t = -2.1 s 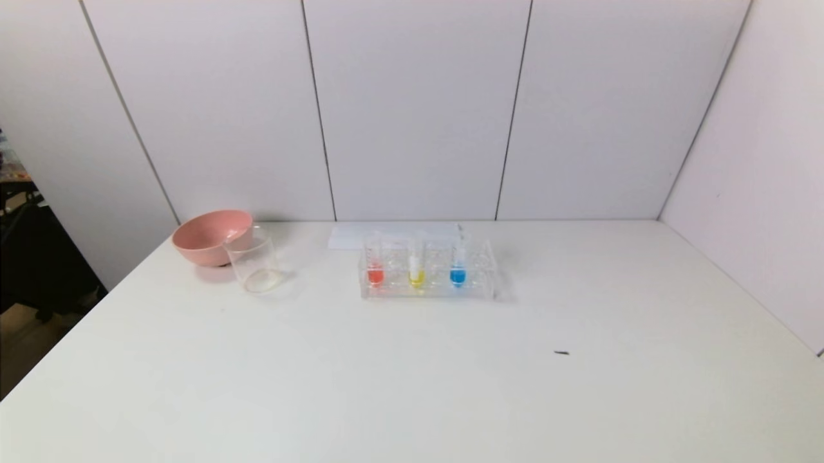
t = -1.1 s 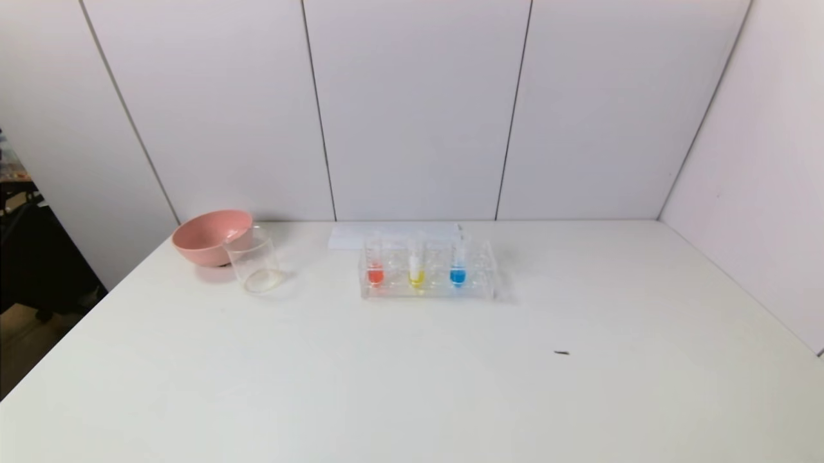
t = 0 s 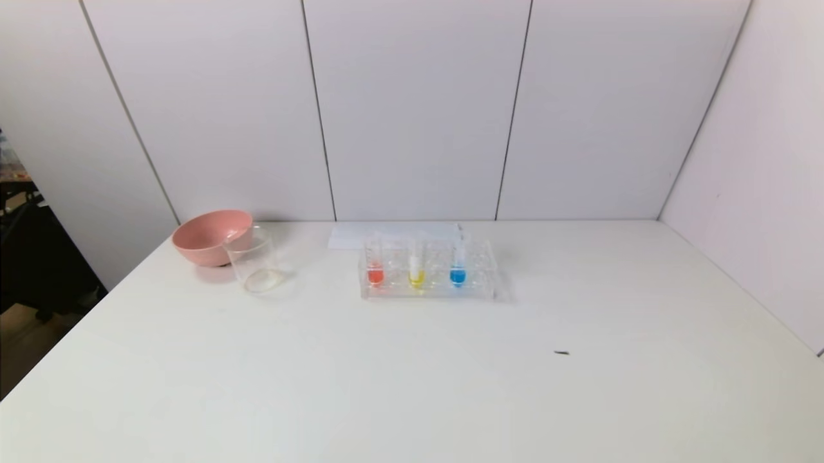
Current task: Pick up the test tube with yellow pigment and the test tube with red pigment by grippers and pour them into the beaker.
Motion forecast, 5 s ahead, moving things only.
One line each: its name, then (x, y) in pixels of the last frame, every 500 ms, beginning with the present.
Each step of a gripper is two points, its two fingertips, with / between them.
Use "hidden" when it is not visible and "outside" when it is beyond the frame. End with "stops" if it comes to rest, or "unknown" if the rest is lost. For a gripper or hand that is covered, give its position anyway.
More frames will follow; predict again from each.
robot's left gripper: outside outside outside outside outside outside (6, 114)/(102, 115) (118, 159)/(197, 162) (187, 186)/(255, 192) (230, 204)/(291, 211) (266, 221)/(325, 232)

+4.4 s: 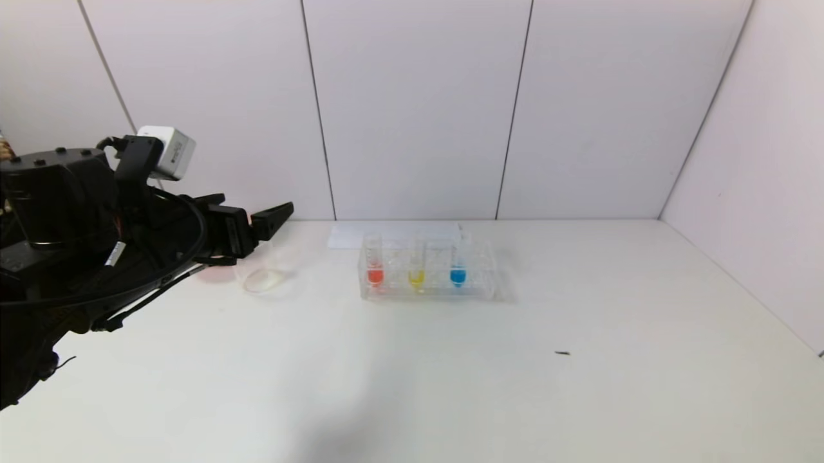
robot's left gripper: (221, 201)/(284, 207) (259, 218)/(318, 228) (290, 230)/(348, 242) (315, 240)/(370, 253) (329, 241)/(384, 251) (339, 249)/(393, 258) (343, 249)/(396, 257) (343, 248)/(395, 255) (345, 246)/(396, 253) (354, 250)/(388, 255) (366, 252)/(377, 254)

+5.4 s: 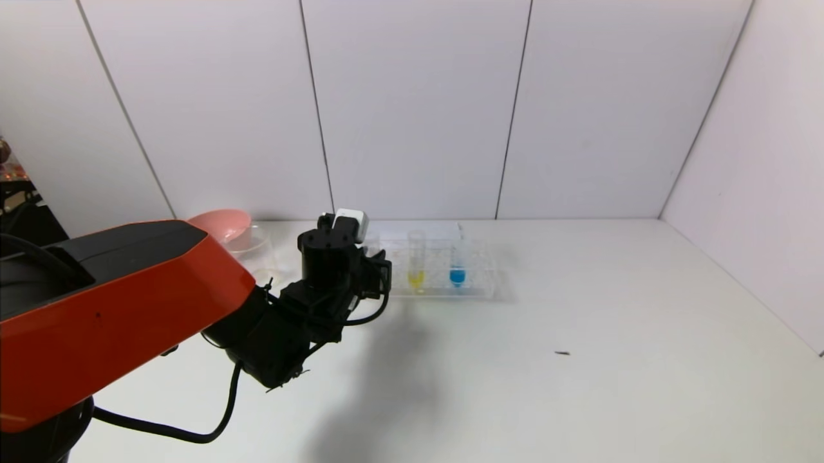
test tube with red pigment: (375, 261) (373, 255) (369, 244) (365, 224) (357, 207) (325, 189) (289, 173) (263, 171) (237, 174) (210, 180) (184, 189)
robot's left gripper: (366, 252)/(377, 254) (365, 249)/(377, 250) (363, 236)/(375, 238) (361, 217)/(374, 219) (355, 202)/(368, 204) (327, 185)/(341, 186) (284, 167)/(298, 168) (256, 164)/(270, 165) (234, 167)/(248, 168) (200, 171)/(214, 171) (174, 180)/(188, 180)

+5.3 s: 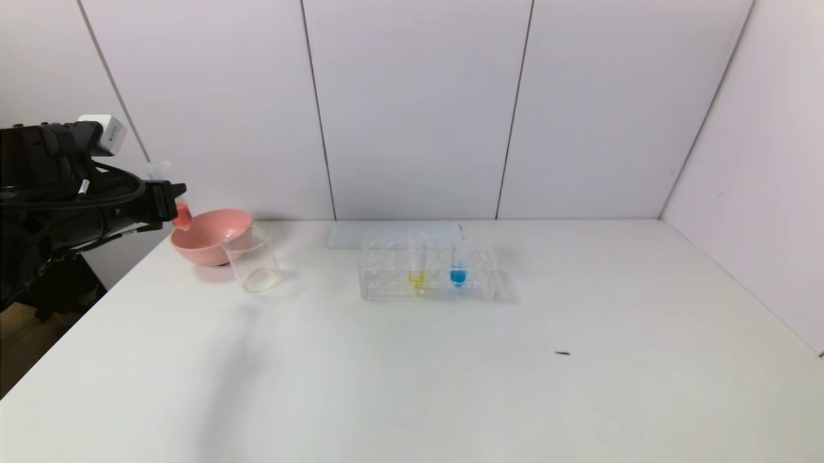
test tube with red pigment: (171, 195) (171, 203) (175, 219) (177, 231) (180, 241) (183, 247) stops
robot's left gripper: (166, 188)/(180, 188) (165, 195)/(179, 195) (170, 210)/(183, 212) (179, 229)/(191, 233) (180, 231)/(191, 237) (183, 240)/(193, 248) (188, 240)/(197, 248) stops

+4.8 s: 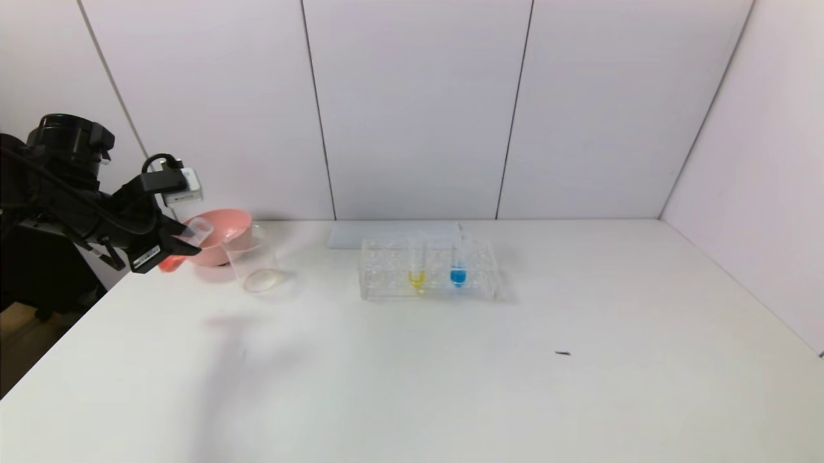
test tube with red pigment: (185, 246) (186, 244) (185, 243) (187, 240) (190, 237) (192, 235) (193, 234) (193, 233) stops
robot's left gripper: (191, 238)/(196, 249) (191, 236)/(195, 247) (187, 237)/(190, 248) (192, 234)/(194, 246) (199, 231)/(200, 242) stops

